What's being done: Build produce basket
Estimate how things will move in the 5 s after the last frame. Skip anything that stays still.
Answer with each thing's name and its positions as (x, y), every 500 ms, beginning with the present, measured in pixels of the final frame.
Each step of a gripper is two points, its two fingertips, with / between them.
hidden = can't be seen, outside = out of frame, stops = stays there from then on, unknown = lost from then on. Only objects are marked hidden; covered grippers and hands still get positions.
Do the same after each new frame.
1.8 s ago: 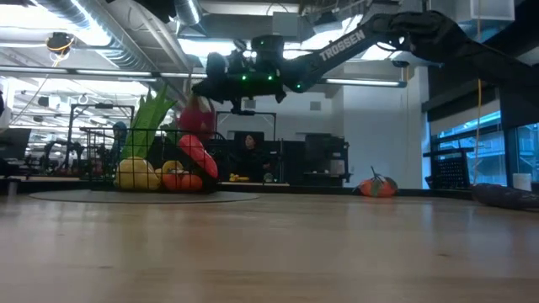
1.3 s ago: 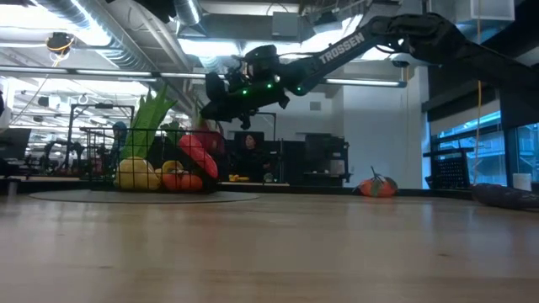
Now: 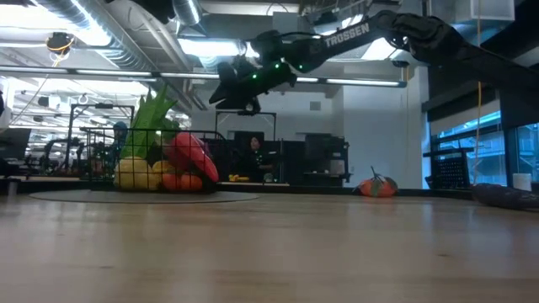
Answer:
robot's left gripper: (171, 20)/(176, 16) (163, 26)/(168, 22) stops
robot's right gripper: (209, 103)/(216, 108) (240, 71)/(246, 75) (305, 35)/(311, 39) (345, 31)/(353, 35) (353, 92)/(364, 92) (359, 151)/(369, 147) (360, 153)/(370, 149) (354, 152)/(365, 149) (372, 165)/(383, 159) (370, 170)/(381, 165) (374, 173)/(379, 171)

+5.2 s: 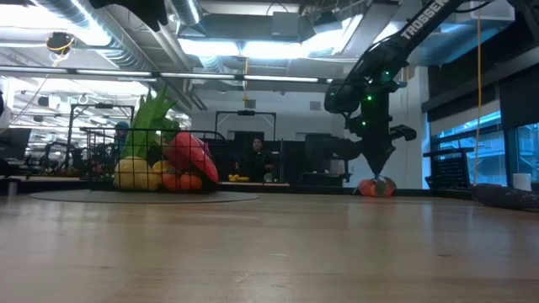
orange tangerine cluster: (377, 187) (360, 187) (292, 156) (229, 93) (217, 93) (211, 104) (205, 119) (208, 130) (201, 146) stops
robot's right gripper: (375, 173)/(376, 173) (361, 178)/(361, 178) (316, 157)/(316, 157) (243, 70)/(243, 70) (229, 55)/(229, 55) (227, 98)/(227, 98) (223, 115)/(223, 115) (227, 124)/(227, 124) (222, 118)/(226, 122) (246, 71)/(250, 75) (322, 58)/(328, 63)

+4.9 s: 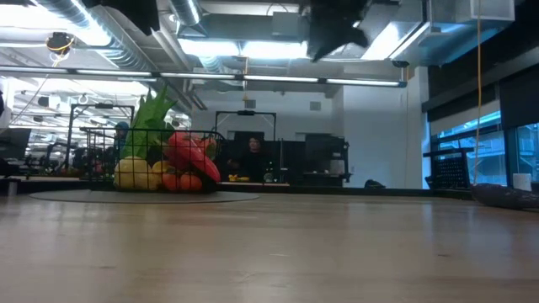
long dark eggplant: (509, 197) (509, 197) (509, 197) (509, 197) (509, 197) (509, 197) (492, 196) (426, 173) (315, 102) (223, 54) (180, 65)
robot's left gripper: (155, 32)/(160, 28) (153, 33)/(159, 29) (153, 33)/(159, 29) (153, 33)/(159, 29) (154, 32)/(160, 28) (154, 32)/(160, 28) (154, 32)/(160, 28) (154, 32)/(159, 28) (154, 32)/(160, 28) (154, 33)/(160, 28) (145, 22)/(151, 17)
robot's right gripper: (302, 57)/(307, 61) (419, 77)/(429, 77) (470, 99)/(473, 98) (524, 126)/(534, 120) outside outside outside (469, 200)/(470, 199) (301, 99)/(302, 100) (214, 69)/(215, 70) (168, 82)/(169, 83)

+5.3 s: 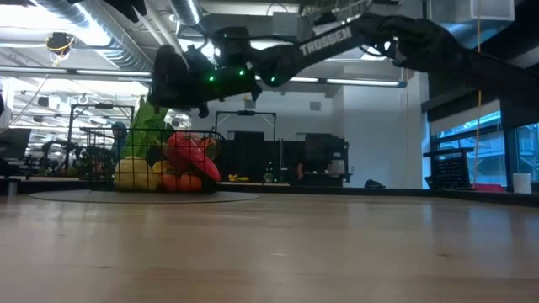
long dark eggplant: (162, 80) (159, 89) (156, 97) (155, 111) (154, 117) (154, 151) (155, 158) stops
robot's left gripper: (142, 18)/(147, 13) (141, 18)/(147, 13) (141, 18)/(147, 13) (141, 18)/(147, 13) (141, 18)/(147, 13) (141, 18)/(147, 13) (135, 22)/(141, 16) (126, 19)/(127, 19) outside outside (85, 8)/(85, 8)
robot's right gripper: (151, 98)/(152, 98) (150, 115)/(151, 116) (150, 121)/(155, 122) (154, 122)/(160, 124) (155, 125)/(159, 126) (154, 130)/(162, 132) (164, 86)/(170, 91) (208, 38)/(208, 39) outside outside outside

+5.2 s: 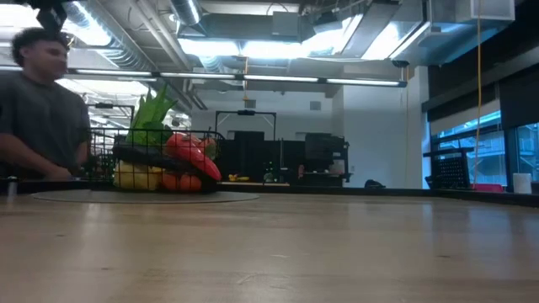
robot's left gripper: outside outside outside (135, 42)/(135, 42) (134, 47)/(134, 47) (130, 44)/(130, 44) (130, 61)/(130, 61) stops
robot's right gripper: outside outside outside outside (440, 37)/(440, 37) (435, 67)/(435, 67) (435, 68)/(435, 68) (432, 71)/(432, 71) stops

